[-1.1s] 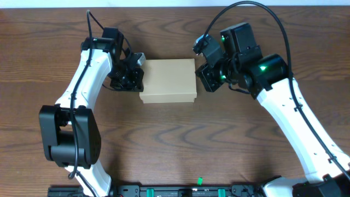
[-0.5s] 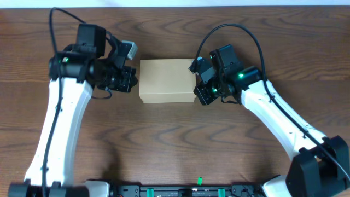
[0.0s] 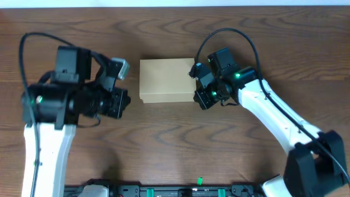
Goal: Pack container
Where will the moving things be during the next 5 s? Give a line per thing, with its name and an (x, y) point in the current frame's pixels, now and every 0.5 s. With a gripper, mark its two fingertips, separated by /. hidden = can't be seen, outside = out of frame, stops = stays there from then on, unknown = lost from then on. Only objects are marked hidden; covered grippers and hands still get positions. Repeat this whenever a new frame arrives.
robot's left gripper: (129, 99)/(130, 99) (106, 132)/(127, 144) (100, 134)/(131, 151) (92, 131)/(125, 147) (78, 116)/(112, 120) (90, 124)/(118, 123) stops
robot's right gripper: (195, 99)/(195, 99) (207, 108)/(219, 96) (209, 121)/(232, 98) (209, 121)/(232, 98) (208, 122)/(232, 98) (208, 121)/(232, 98) (208, 122)/(232, 98) (208, 122)/(232, 98) (212, 122)/(237, 101) (218, 148)/(240, 127) (215, 154)/(235, 135)

